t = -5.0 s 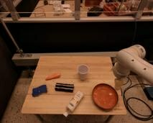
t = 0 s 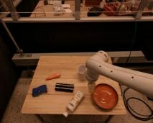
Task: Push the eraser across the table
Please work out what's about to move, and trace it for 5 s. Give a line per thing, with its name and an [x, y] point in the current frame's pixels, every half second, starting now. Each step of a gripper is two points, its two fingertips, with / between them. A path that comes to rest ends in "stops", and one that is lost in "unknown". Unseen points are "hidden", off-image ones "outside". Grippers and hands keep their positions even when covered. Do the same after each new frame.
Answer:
robot's right gripper: [91, 92]/[86, 76] [90, 92]/[84, 76] [89, 93]/[83, 77] [87, 90]/[83, 80] [85, 86]/[84, 84] [81, 86]/[81, 85] [79, 86]/[79, 85] [76, 85]/[76, 84] [73, 85]/[73, 83] [70, 84]/[70, 83] [68, 84]/[67, 83]

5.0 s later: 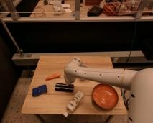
robot's right gripper: [68, 84]/[67, 83] [66, 85]/[65, 83] [62, 85]/[62, 84] [61, 84]/[60, 83] [59, 84]/[58, 82] [58, 83]/[57, 81] [57, 81]/[57, 80] [56, 80]/[55, 79] [55, 79]/[55, 78] [54, 79]/[54, 77] [54, 78]/[53, 77]

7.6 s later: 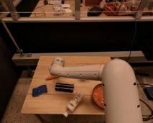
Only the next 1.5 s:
robot's right gripper: [53, 72]/[53, 71] [53, 72]/[52, 71] [51, 72]/[51, 71] [50, 76]/[49, 75]

